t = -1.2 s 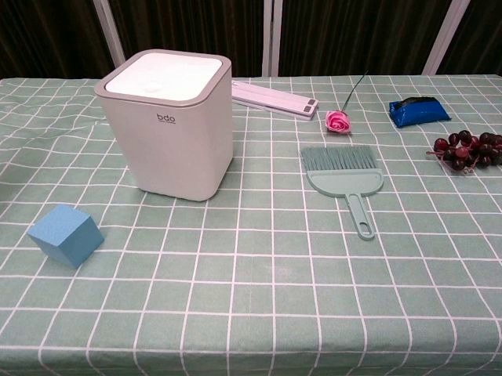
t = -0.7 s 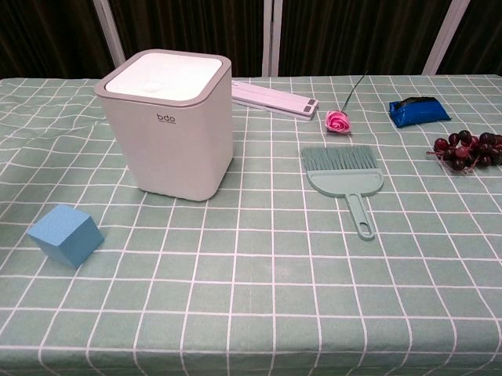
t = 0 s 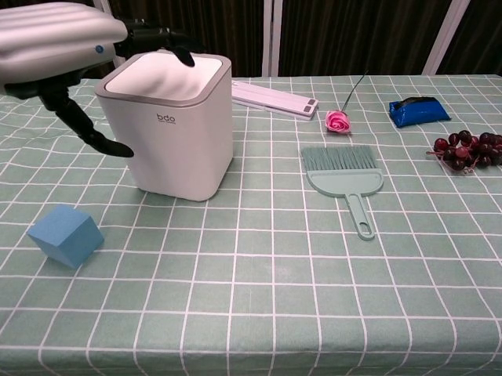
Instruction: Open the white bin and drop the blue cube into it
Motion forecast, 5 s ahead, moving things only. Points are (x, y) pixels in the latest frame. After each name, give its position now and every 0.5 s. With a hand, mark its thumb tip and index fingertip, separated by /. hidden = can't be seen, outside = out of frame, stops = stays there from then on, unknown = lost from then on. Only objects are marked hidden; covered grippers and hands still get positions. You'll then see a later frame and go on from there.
white bin with hinged lid: (168, 123) (168, 125) (162, 117) (166, 108) stops
blue cube: (66, 236) (66, 236) (66, 236) (66, 236) (66, 236) (66, 236) (55, 218) (12, 66) (90, 22) hidden hidden
left robot hand with black fingers: (132, 154)/(193, 65) (132, 174)/(191, 87) (100, 123)/(144, 24) outside (20, 270)/(79, 188) (37, 271)/(87, 208) (42, 245)/(71, 193) outside (105, 43)/(130, 2) (96, 53)/(131, 0) outside

